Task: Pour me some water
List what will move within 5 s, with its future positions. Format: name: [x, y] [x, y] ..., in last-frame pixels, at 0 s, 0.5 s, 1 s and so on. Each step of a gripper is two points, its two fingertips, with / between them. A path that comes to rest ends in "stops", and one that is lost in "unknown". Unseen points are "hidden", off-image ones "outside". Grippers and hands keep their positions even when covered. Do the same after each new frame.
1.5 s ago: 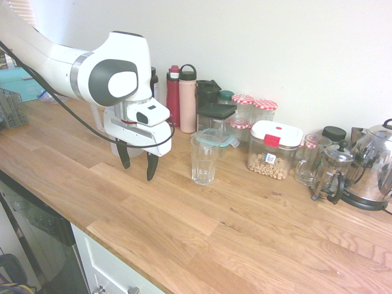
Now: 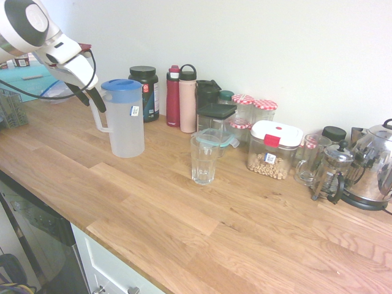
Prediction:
translucent pitcher with blue lid: [123, 118] [123, 118] [123, 118] [123, 118] [121, 114] [129, 123] [167, 155] [205, 160] [226, 149] [238, 150] [242, 153]
gripper: [104, 108]/[90, 102] [109, 109]/[97, 104] [108, 109]/[101, 106] [107, 109]/[105, 109] [104, 104]/[102, 103] [116, 105]/[113, 105] [167, 144]/[164, 144] [221, 144]/[218, 144] [239, 124]/[236, 125] [230, 119]/[227, 121] [237, 122]/[235, 124]

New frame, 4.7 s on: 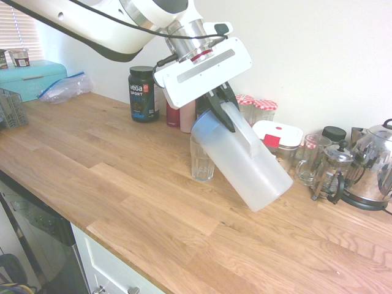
translucent pitcher with blue lid: [241, 155] [243, 152] [241, 146] [246, 143] [227, 139] [182, 127] [136, 115] [96, 104] [119, 114] [126, 118] [126, 118]
gripper: [235, 123]/[232, 125] [236, 120]/[233, 122] [234, 114]/[232, 116] [251, 115]/[248, 117] [228, 125]/[225, 125] [200, 142]/[197, 141] [115, 125]/[113, 124] [75, 95]/[73, 95] [103, 106]/[101, 106] [110, 109]/[108, 109] [108, 107]/[104, 105]

